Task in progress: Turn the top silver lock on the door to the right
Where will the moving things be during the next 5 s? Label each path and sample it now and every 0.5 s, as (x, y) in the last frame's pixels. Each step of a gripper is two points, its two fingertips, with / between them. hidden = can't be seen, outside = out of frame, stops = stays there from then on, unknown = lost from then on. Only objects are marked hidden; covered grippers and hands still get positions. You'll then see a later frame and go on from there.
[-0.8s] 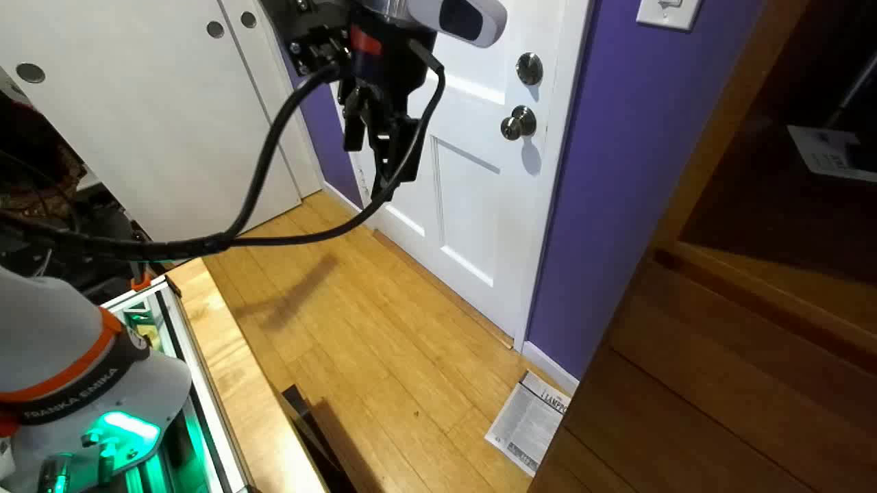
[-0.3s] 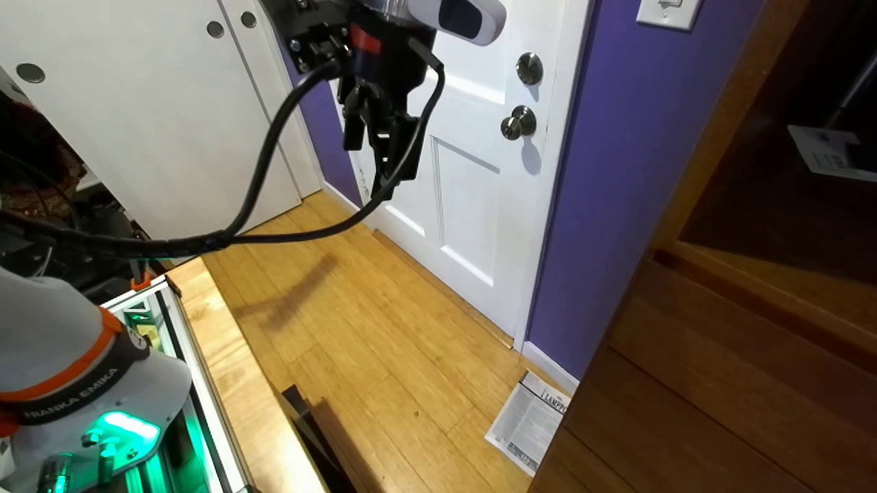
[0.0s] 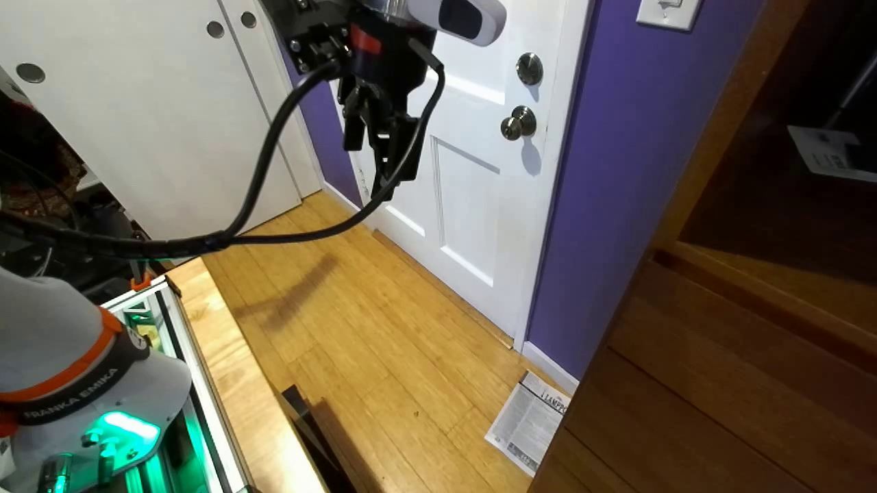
gripper: (380, 201)/(353, 155) (400, 159)/(366, 135) (428, 81)/(394, 88) (464, 59)/(436, 86) (470, 58)/(442, 85) (489, 54)/(457, 80) (513, 58)/(483, 81) (527, 67)/(512, 78) (534, 69)/(517, 82) (532, 74)/(525, 79) (530, 76)/(525, 79)

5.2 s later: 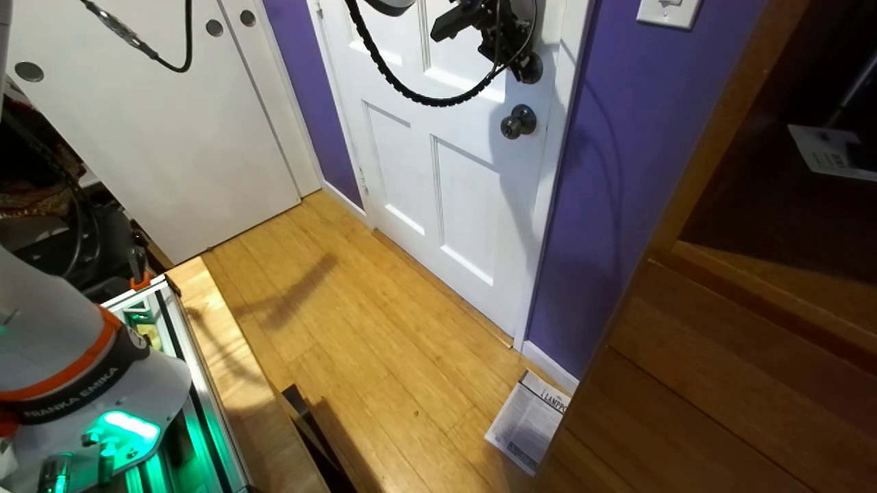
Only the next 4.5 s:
gripper: (530, 77)/(525, 79) (529, 80)/(523, 79) (529, 81)/(523, 80) (527, 82)/(522, 80) (525, 83)/(520, 79) (516, 86)/(511, 80) (520, 100)/(509, 87) (510, 91)/(478, 73) (488, 57)/(451, 56) (444, 19)/(410, 23)

